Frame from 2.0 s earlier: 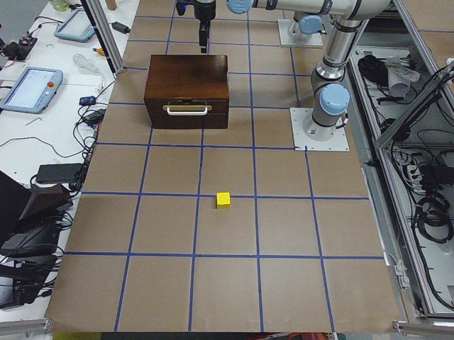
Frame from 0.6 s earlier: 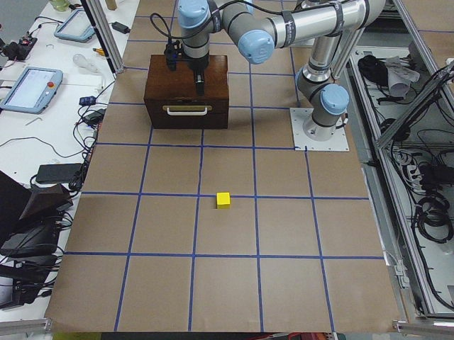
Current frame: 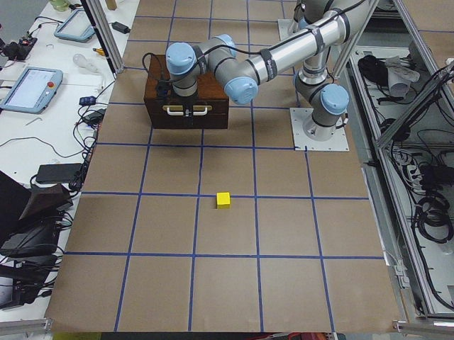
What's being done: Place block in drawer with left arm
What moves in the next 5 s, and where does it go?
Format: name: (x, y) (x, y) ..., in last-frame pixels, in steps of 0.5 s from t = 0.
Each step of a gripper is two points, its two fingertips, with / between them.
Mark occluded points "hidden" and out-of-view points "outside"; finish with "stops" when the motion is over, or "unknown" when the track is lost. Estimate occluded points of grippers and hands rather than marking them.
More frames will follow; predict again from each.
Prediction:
robot's left gripper: (190, 124)/(191, 104) (186, 127)/(188, 108) (185, 129)/(187, 110) (188, 130)/(189, 111) (189, 131)/(190, 112) (189, 130)/(190, 111) (188, 131)/(190, 112) (188, 132)/(190, 113) (188, 133)/(189, 114) (186, 135)/(188, 116) (187, 142)/(189, 123)

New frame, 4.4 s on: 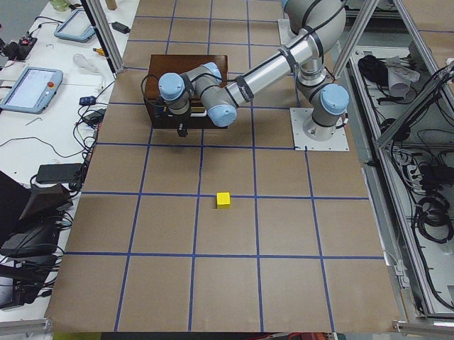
wooden drawer with white handle: (187, 100) (187, 105) (187, 110) (187, 114) (187, 117) (187, 120) stops
robot's left gripper: (186, 134)/(188, 116) (187, 141)/(189, 122) (188, 146)/(189, 127) (189, 152)/(189, 133) (191, 158)/(190, 138) (192, 160)/(191, 140) (191, 158)/(190, 138) (191, 160)/(191, 139) (202, 179)/(208, 158) (209, 190)/(223, 173) (210, 200)/(230, 189)

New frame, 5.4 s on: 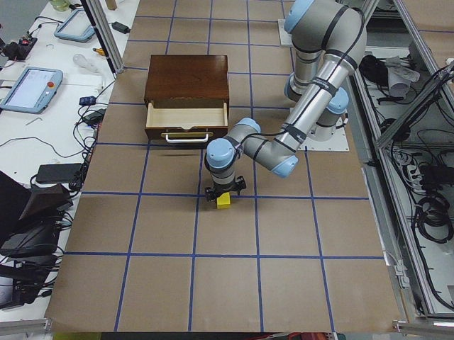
yellow block: (223, 200) (223, 200) (223, 200) (223, 200) (223, 200) (222, 200) (222, 199) (222, 198) (223, 196) (210, 169) (197, 142)
robot's left gripper: (217, 202)/(237, 195) (216, 200)/(238, 196) (214, 199)/(236, 196) (212, 201)/(233, 199) (213, 201)/(234, 199) (214, 203)/(232, 201) (216, 204)/(228, 204) (217, 204)/(229, 203) (216, 198)/(229, 197) (202, 175)/(216, 175) (188, 137)/(202, 136)

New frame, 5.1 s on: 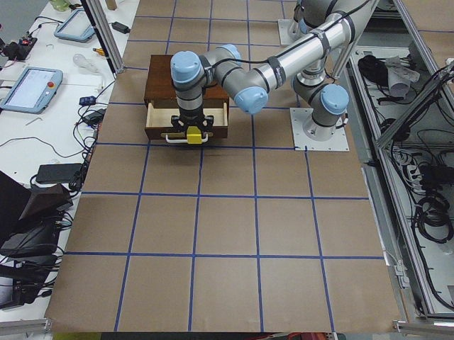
yellow block: (194, 135) (191, 127) (188, 119) stops
robot's left gripper: (185, 126)/(199, 126) (182, 114)/(195, 114) (182, 116)/(195, 116) (182, 119)/(194, 118) (184, 121)/(196, 120) (184, 121)/(196, 120) (183, 121)/(196, 120) (177, 115)/(198, 114) (183, 91)/(204, 87) (195, 63)/(212, 56) (198, 57)/(210, 46)

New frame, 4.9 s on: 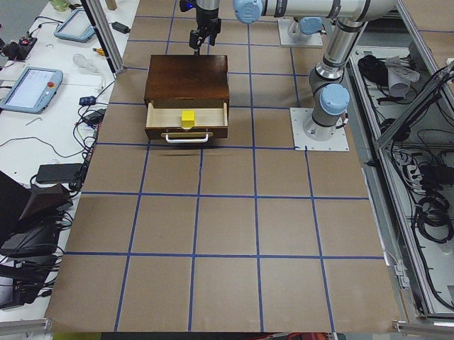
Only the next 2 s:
robot's left gripper: (197, 57)/(212, 48) (201, 59)/(207, 45) (209, 61)/(209, 47) stops

